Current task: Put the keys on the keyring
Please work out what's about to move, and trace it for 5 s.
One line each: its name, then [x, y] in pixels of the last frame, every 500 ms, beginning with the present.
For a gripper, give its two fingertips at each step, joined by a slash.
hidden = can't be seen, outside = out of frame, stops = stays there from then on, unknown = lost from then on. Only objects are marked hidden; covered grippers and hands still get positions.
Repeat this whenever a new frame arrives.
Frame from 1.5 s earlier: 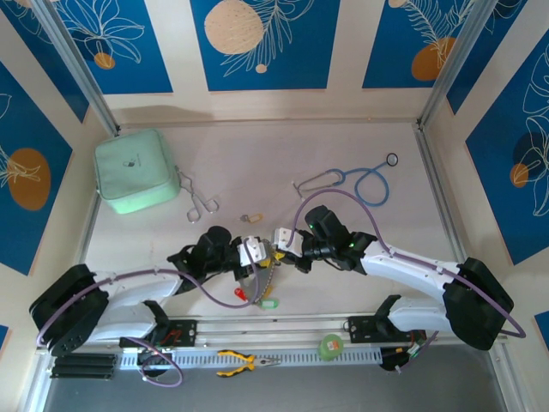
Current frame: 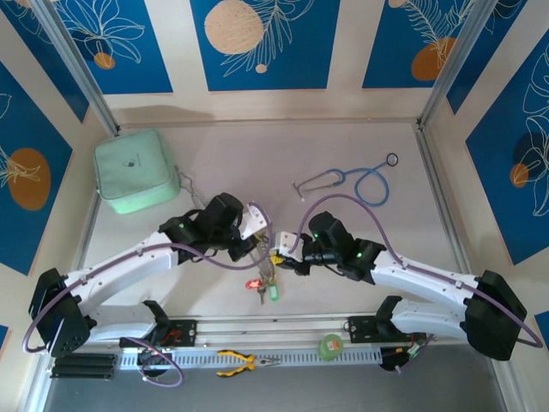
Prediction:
large metal keyring with tagged keys: [264, 265] [256, 265] [248, 265] [241, 264] [241, 264] [241, 264] [242, 265] stops
robot's left gripper: [256, 237]/[256, 238] [237, 230]/[238, 230] [241, 242]/[242, 241] [241, 249]/[242, 249] [242, 250]/[242, 249] [241, 251]/[242, 249] [217, 201]/[233, 193] [236, 219]/[240, 231] [243, 232]/[242, 250] [243, 238]/[240, 263] [245, 249]/[242, 266]
robot's right gripper: [273, 258]/[274, 254] [254, 266]/[254, 263] [247, 262]/[248, 257] [248, 258]/[249, 252] [246, 252]/[247, 246] [244, 250]/[245, 249] [250, 253]/[250, 253] [254, 257]/[254, 257] stops

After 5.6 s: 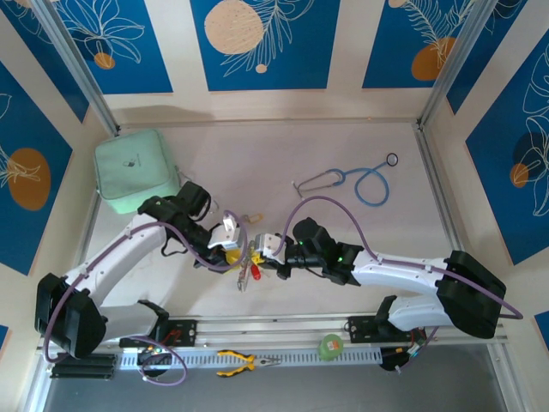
robot's left gripper: [239, 260]/[237, 269] [239, 248]/[238, 260] [243, 235]/[242, 247] [242, 244]/[240, 254] [242, 249]/[240, 260] [245, 250]/[243, 258] [245, 253]/[245, 254] [247, 252]/[247, 253] [247, 250]/[247, 254] [247, 254]/[247, 255] [245, 246]/[245, 246]
robot's right gripper: [255, 256]/[255, 256] [254, 257]/[254, 257] [254, 257]/[254, 257] [253, 256]/[253, 256] [253, 256]/[253, 256] [252, 256]/[252, 256] [252, 257]/[252, 253] [254, 254]/[255, 250] [253, 253]/[253, 253] [252, 254]/[252, 254] [267, 240]/[271, 231]

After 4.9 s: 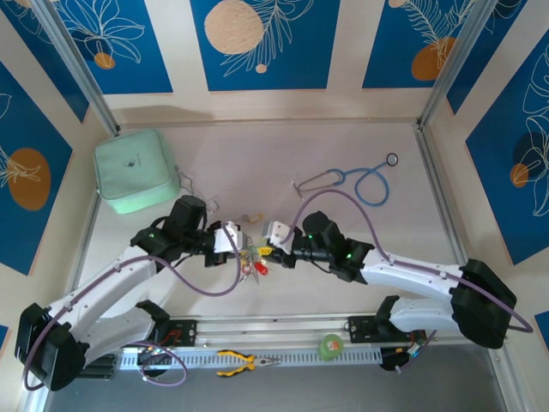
large metal keyring with tagged keys: [250, 259] [245, 251] [233, 251] [224, 250] [225, 252] [226, 253] [233, 253] [248, 255] [252, 256] stops
key with yellow tag: [250, 219] [250, 219] [250, 219] [250, 219] [250, 219] [250, 219] [270, 229] [293, 254] [296, 259] stops
robot's left gripper: [245, 249]/[245, 249] [238, 241]/[238, 241] [218, 235]/[218, 236] [214, 240]/[214, 241] [217, 245]/[218, 246] [218, 246]/[218, 246] [224, 245]/[224, 246] [248, 246]/[248, 247] stops
robot's right gripper: [260, 248]/[262, 239] [281, 221]/[287, 216] [257, 198]/[264, 194] [245, 215]/[251, 210] [245, 220]/[250, 215] [248, 220]/[250, 219] [264, 224]/[264, 224] [301, 249]/[301, 249] [294, 248]/[299, 246] [292, 248]/[300, 245] [291, 247]/[293, 247]

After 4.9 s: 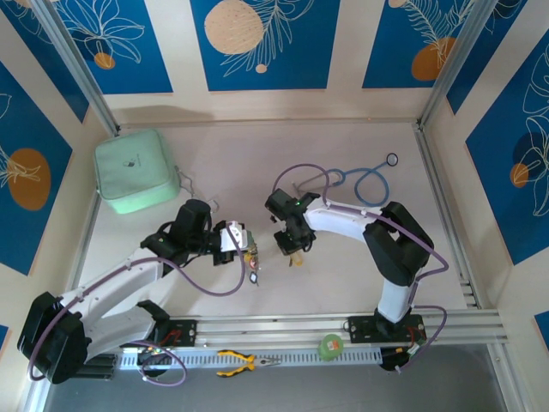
key with yellow tag: [296, 259] [296, 257] [293, 247] [287, 249] [281, 245] [281, 245] [280, 245] [281, 247] [281, 248] [280, 248] [279, 252]
robot's right gripper: [290, 249]/[295, 247] [293, 243]/[293, 243] [293, 241]/[293, 241] [286, 238]/[286, 238] [280, 235]/[280, 235] [277, 237]/[283, 234] [276, 239]/[282, 237] [277, 239]/[279, 238] [277, 242]/[283, 240] [275, 243]/[280, 242] [274, 246]/[278, 244]

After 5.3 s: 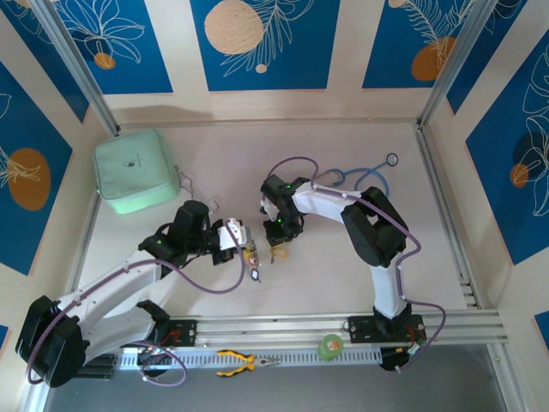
key with yellow tag: [278, 253] [278, 253] [274, 240] [268, 244] [262, 248] [259, 247] [258, 244] [258, 244] [266, 239] [278, 235] [284, 244]
robot's right gripper: [275, 246]/[277, 245] [275, 244]/[275, 244] [275, 227]/[275, 227] [266, 238]/[266, 238] [259, 246]/[259, 246] [257, 243]/[257, 243] [258, 239]/[258, 238] [257, 238]/[257, 238] [256, 238]/[256, 238] [285, 232]/[286, 231] [291, 250]/[291, 250]

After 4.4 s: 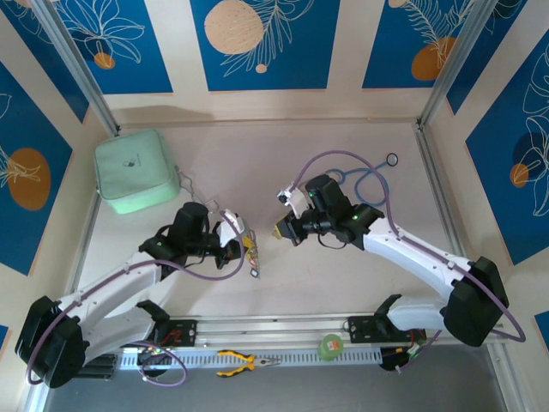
key with yellow tag: [277, 233] [283, 242] [288, 252] [290, 260] [280, 257] [269, 254] [262, 253] [259, 250] [256, 247] [255, 243] [253, 241]
robot's right gripper: [277, 226]/[277, 226] [294, 251]/[295, 251] [289, 253]/[291, 252] [290, 255]/[291, 255] [281, 244]/[281, 244] [266, 249]/[266, 249] [260, 249]/[260, 248] [258, 245]/[258, 245] [255, 243]/[255, 243] [254, 237]/[255, 236] [254, 232]/[254, 232]

